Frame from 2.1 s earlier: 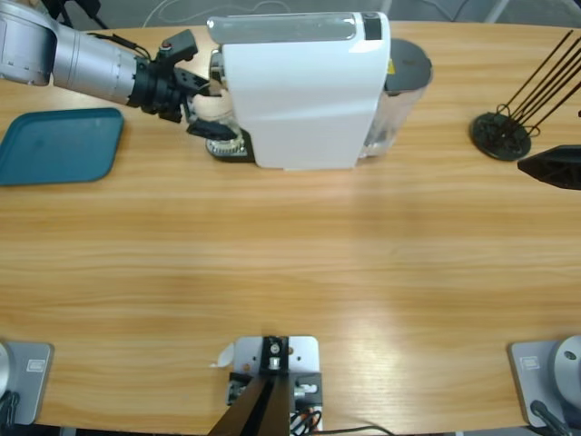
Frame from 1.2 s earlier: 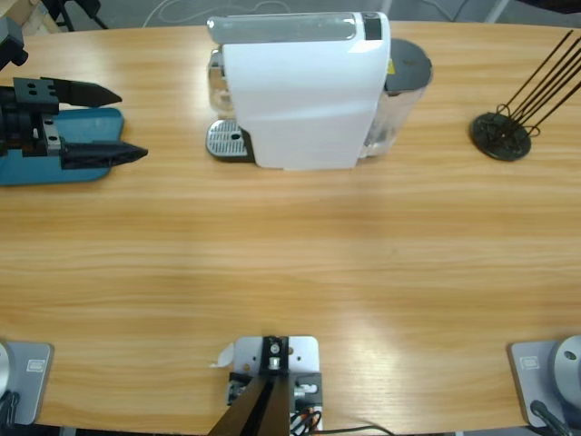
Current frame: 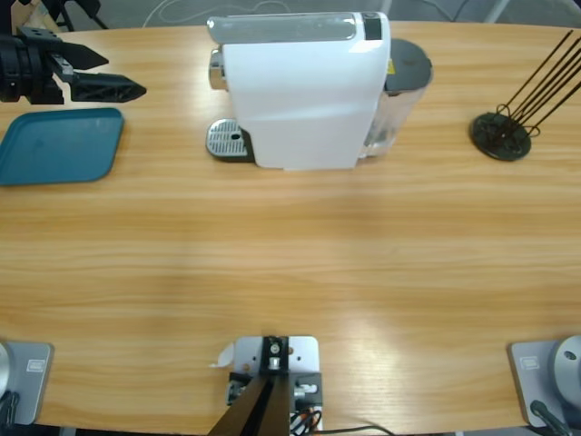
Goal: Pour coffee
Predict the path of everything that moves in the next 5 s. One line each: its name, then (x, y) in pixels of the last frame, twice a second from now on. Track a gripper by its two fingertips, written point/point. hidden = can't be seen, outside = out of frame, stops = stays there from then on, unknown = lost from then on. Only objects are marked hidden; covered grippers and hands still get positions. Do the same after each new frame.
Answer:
clear glass cup: hidden (224, 88) (223, 88) (215, 95) (180, 128) (153, 156) stops
robot's left gripper: (81, 48)/(114, 76) (88, 36)/(120, 65) (49, 63)/(77, 102) (52, 88)/(80, 125) (51, 100)/(80, 137) (48, 103)/(80, 138) (73, 142)/(109, 182) (99, 120)/(139, 155) (115, 122)/(154, 155) (130, 127)/(162, 151) (145, 139)/(153, 145)
robot's right gripper: outside outside (524, 10)/outside (514, 27)/outside (509, 15)/outside (505, 27)/(574, 6) (529, 44)/outside (496, 57)/(559, 31) (470, 69)/(536, 41) stops

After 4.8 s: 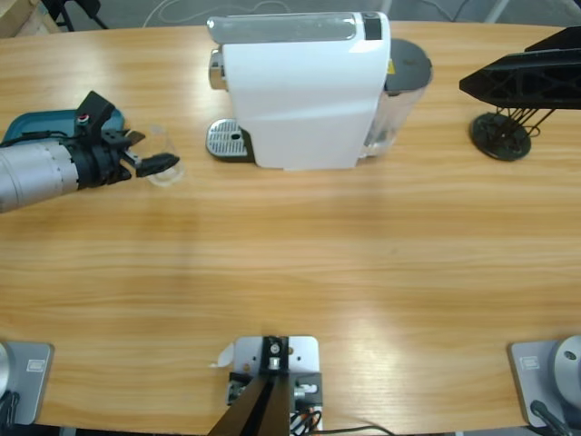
clear glass cup: (152, 155) (155, 158) (164, 153) (181, 129) (201, 123) (216, 121) stops
robot's left gripper: (139, 137)/(157, 150) (140, 143)/(148, 149) (138, 116)/(138, 116) (179, 111)/(179, 111) (199, 97)/(199, 97) (214, 98)/(214, 98) (211, 102)/(211, 102) (208, 99)/(212, 108) (208, 99)/(212, 108) (209, 96)/(216, 114) (203, 94)/(219, 134)
robot's right gripper: (470, 72)/(535, 43) (470, 72)/(535, 44) (471, 73)/(536, 45) (468, 88)/(533, 58) (496, 96)/(558, 64) (500, 88)/(561, 56) (501, 82)/(562, 52) stops

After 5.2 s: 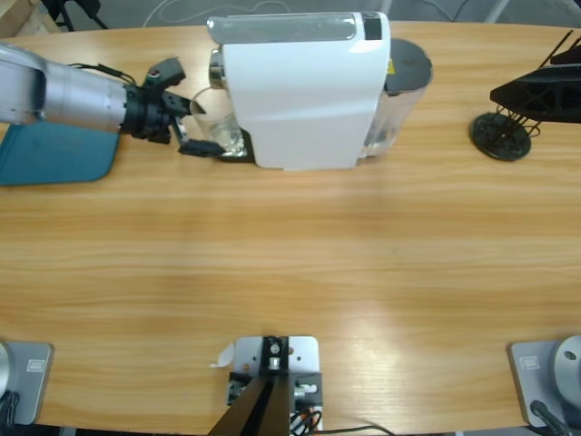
robot's left gripper: (191, 103)/(209, 142) (118, 108)/(145, 151) (99, 136)/(126, 184) (102, 139)/(130, 187) (108, 146)/(135, 189) (108, 145)/(135, 190) (109, 146)/(136, 191) (111, 148)/(138, 192) (113, 150)/(140, 193) (110, 148)/(138, 191) (84, 136)/(113, 184)
robot's right gripper: (502, 81)/(563, 51) outside outside outside outside outside outside (369, 5)/(369, 5) outside outside outside

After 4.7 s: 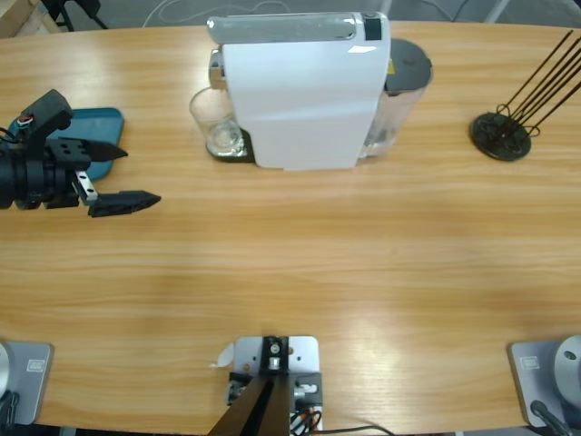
robot's left gripper: (104, 142)/(132, 187) (64, 133)/(93, 184) (8, 133)/(36, 188) outside/(8, 166) outside/(27, 157) outside/(27, 155) outside/(31, 159) outside/(32, 159) (2, 111)/(34, 158) stops
robot's right gripper: outside (505, 2)/outside (565, 170)/outside (551, 166)/outside (555, 166)/outside (551, 173)/outside (552, 172)/outside (547, 174)/outside stops

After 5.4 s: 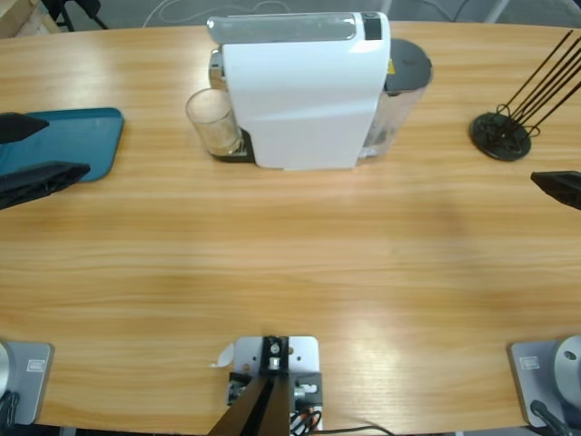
robot's left gripper: (6, 111)/(38, 156) (6, 111)/(40, 156) outside/(34, 158) outside/(12, 84) (7, 68)/(52, 117) (70, 74)/(89, 127) (126, 58)/(137, 109) (155, 66)/(166, 112) (176, 77)/(187, 121) (190, 74)/(201, 118) (205, 80)/(212, 112)
robot's right gripper: (547, 173)/outside (547, 173)/outside (543, 174)/outside (541, 178)/outside (536, 181)/outside (524, 183)/(578, 137) (524, 183)/(578, 137) (513, 184)/(566, 138) (511, 183)/(564, 137) (505, 184)/(557, 139) (504, 185)/(557, 140)

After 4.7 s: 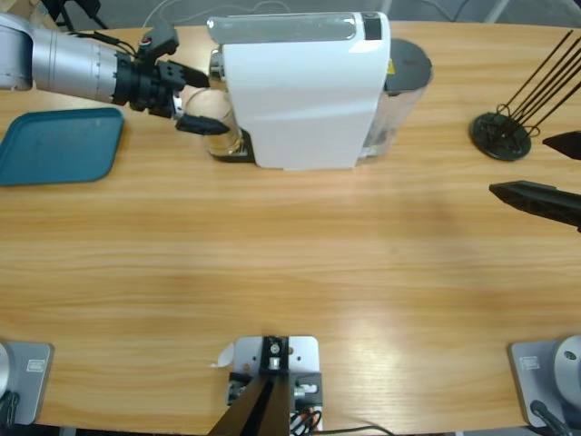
clear glass cup: (214, 121) (214, 121) (179, 113) (144, 104) (107, 109) (70, 116) (42, 123) (55, 123) stops
robot's left gripper: (198, 74)/(209, 118) (212, 90)/(215, 104) (213, 98)/(213, 98) (158, 95)/(158, 95) (53, 99)/(53, 99) (14, 90)/(14, 90) (34, 100)/(34, 100) (23, 105)/(69, 104) outside/(43, 91) outside outside
robot's right gripper: (504, 184)/(557, 140) (504, 186)/(556, 141) (504, 186)/(556, 141) (503, 187)/(555, 143) (505, 189)/(558, 145) (505, 189)/(557, 145) (505, 190)/(557, 145) (503, 190)/(555, 146) (503, 190)/(555, 146) (514, 192)/(566, 143) (543, 188)/outside

